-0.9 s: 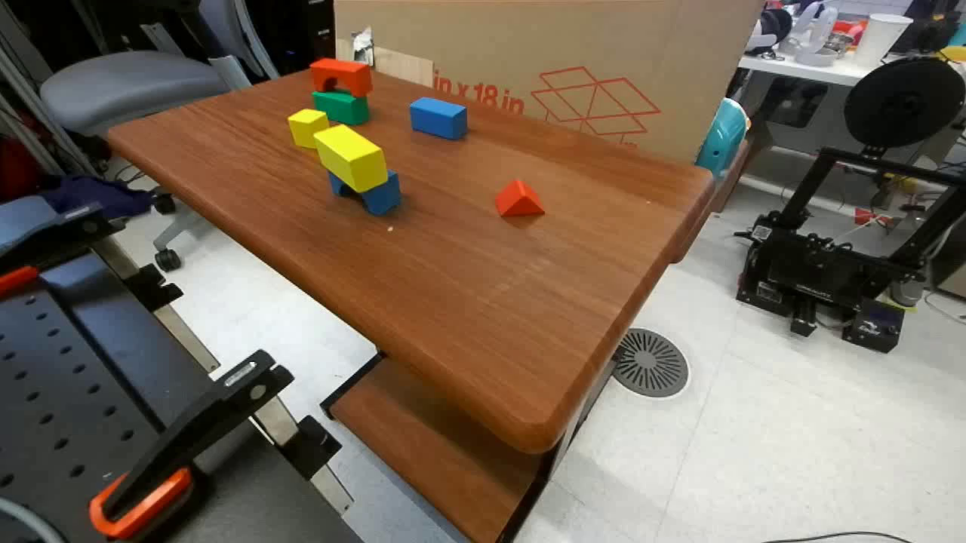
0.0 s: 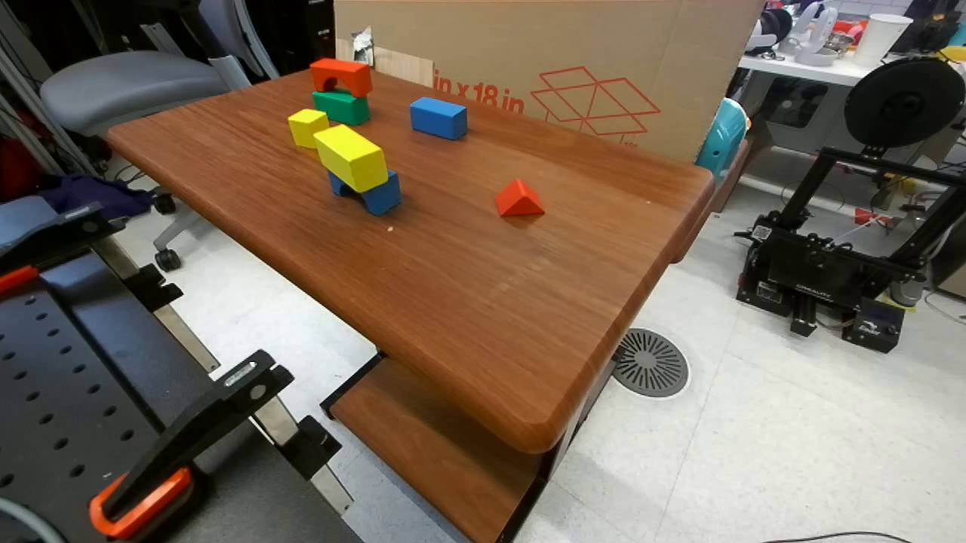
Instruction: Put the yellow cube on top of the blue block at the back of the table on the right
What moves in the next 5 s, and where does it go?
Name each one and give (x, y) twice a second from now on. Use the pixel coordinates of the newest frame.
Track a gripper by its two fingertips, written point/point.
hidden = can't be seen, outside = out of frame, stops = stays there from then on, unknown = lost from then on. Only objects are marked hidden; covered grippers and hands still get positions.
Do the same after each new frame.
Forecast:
small yellow cube: (309, 128) (309, 128) (309, 128) (309, 128) (309, 128) (309, 128) (309, 128) (309, 128) (309, 128) (309, 127) (332, 99)
black robot gripper: outside outside outside outside outside (219, 82)/(305, 82) (242, 106)/(315, 109) (258, 116)/(322, 118) (274, 126)/(329, 127) (290, 127)/(328, 132) (319, 94)/(350, 109)

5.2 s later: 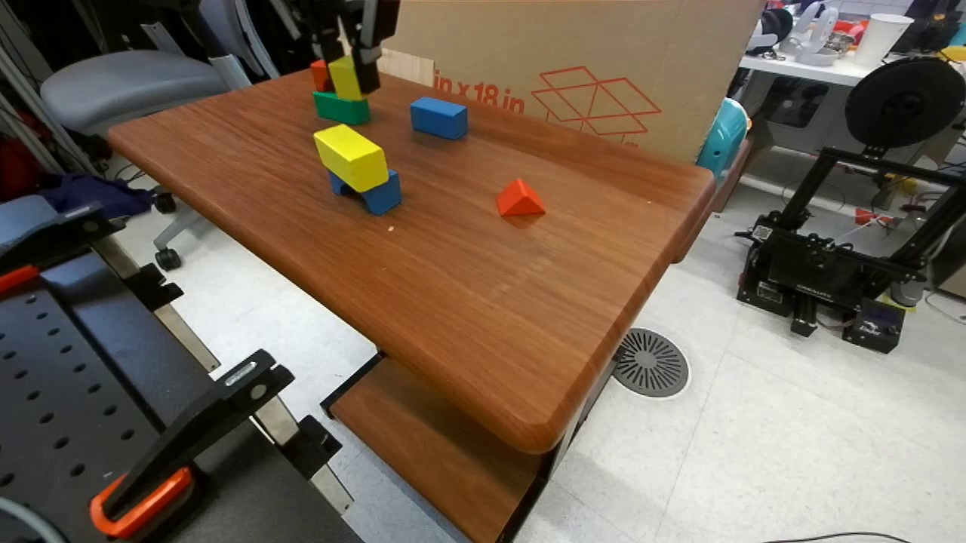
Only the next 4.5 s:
small yellow cube: (349, 78) (422, 19) (429, 31) (430, 49) (432, 66) (435, 86) (432, 92) stops
black robot gripper: (335, 72)/(370, 91) (407, 24)/(446, 30) (414, 36)/(450, 43) (416, 53)/(448, 61) (418, 69)/(447, 80) (419, 89)/(448, 98) (417, 95)/(444, 104) (419, 91)/(454, 101) (409, 76)/(467, 85) (401, 42)/(478, 51)

